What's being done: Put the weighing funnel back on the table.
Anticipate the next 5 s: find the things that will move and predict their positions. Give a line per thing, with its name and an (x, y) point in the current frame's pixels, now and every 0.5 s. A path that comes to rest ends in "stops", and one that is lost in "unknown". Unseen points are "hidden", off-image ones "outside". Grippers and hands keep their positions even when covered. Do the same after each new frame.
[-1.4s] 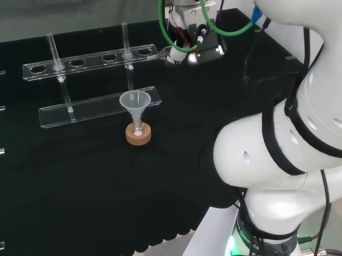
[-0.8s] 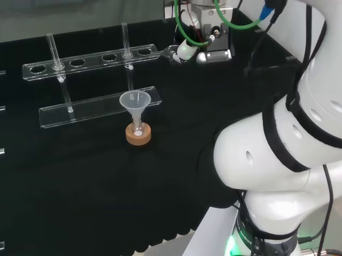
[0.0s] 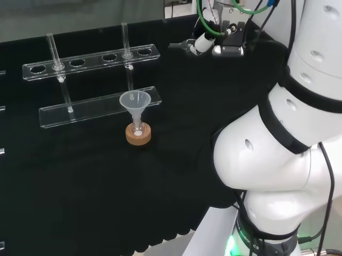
clear glass weighing funnel: (185, 46) (190, 47) (191, 53) (188, 62) (186, 72) (183, 82) stops
robot's hand: (196, 49) (200, 50) (201, 55) (196, 67) (191, 79) (191, 83) stops

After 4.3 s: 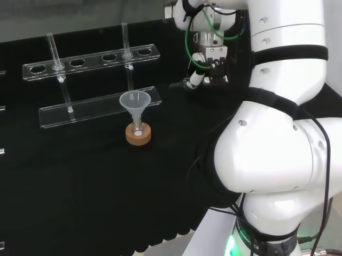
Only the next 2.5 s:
robot's hand: (192, 85) (192, 85) (192, 83) (191, 80) (190, 68) (191, 58)

